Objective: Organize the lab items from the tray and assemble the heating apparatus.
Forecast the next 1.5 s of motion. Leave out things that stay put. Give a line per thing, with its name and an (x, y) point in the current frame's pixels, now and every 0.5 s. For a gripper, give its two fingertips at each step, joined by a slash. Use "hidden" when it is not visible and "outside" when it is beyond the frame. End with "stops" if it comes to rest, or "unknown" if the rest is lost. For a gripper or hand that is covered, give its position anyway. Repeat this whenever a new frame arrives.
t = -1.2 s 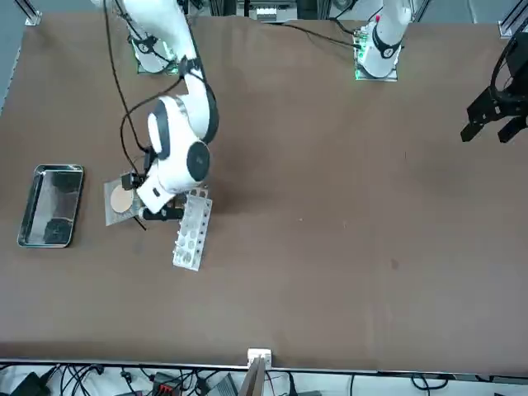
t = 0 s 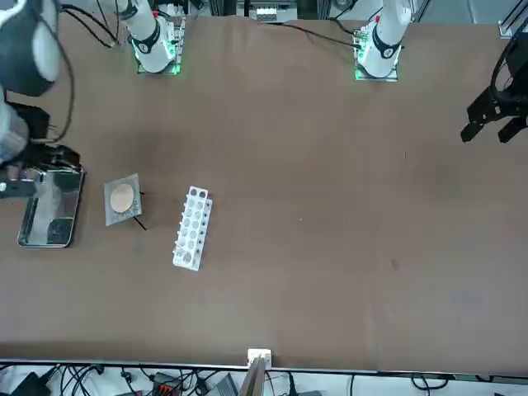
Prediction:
left gripper: (81, 171)/(45, 171) (73, 164)/(38, 162) (73, 148)/(38, 147) (75, 131)/(41, 129)

